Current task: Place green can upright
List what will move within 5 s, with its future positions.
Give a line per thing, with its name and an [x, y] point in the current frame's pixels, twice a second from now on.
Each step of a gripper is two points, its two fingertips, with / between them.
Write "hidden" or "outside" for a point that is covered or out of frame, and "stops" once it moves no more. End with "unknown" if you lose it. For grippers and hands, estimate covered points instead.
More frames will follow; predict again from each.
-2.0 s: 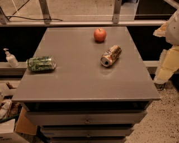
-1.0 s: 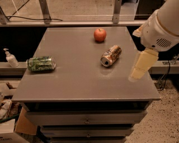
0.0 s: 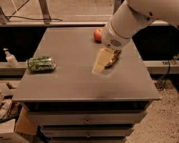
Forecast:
robot gripper: [96, 73]/[105, 32] [82, 73]/[91, 33] [72, 73]/[81, 33] [64, 72]/[73, 33] [58, 72]/[66, 34] [53, 73]/[61, 35] [47, 74]/[53, 37] [42, 73]/[48, 37] [37, 74]/[44, 38] [34, 77]/[40, 40] [31, 79]/[37, 43]

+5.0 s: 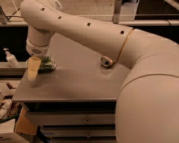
green can: [41, 64] [41, 64] [42, 65] [41, 64] [41, 60] [42, 57] [42, 56] [41, 52] [41, 46] stops
robot gripper: [31, 79]/[37, 43] [32, 79]/[37, 48] [34, 75]/[37, 58] [33, 73]/[36, 58] [33, 69]/[36, 54] [33, 64]/[37, 49] [32, 61]/[36, 46] [30, 55]/[35, 42] [29, 48]/[35, 35] [30, 46]/[35, 34] [28, 46]/[34, 34]

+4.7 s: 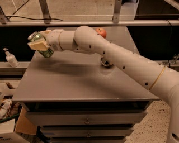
green can: [41, 45] [39, 45] [37, 46] [38, 49] [38, 50] [39, 51] [39, 51] [39, 50] [40, 51] [41, 52] [41, 52]
robot gripper: [30, 46]/[36, 34] [28, 46]/[34, 34] [26, 46]/[32, 34] [27, 47]/[33, 37] [28, 48]/[34, 39] [28, 49]/[35, 40] [28, 49]/[34, 40] [28, 49]/[35, 40] [30, 53]/[39, 41] [32, 58]/[45, 42] [38, 59]/[55, 40]

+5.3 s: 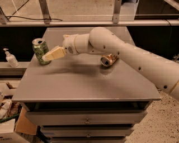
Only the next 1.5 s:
robot gripper: [44, 58]/[64, 37] [48, 58]/[66, 35] [51, 56]/[67, 32] [58, 50]/[72, 22]

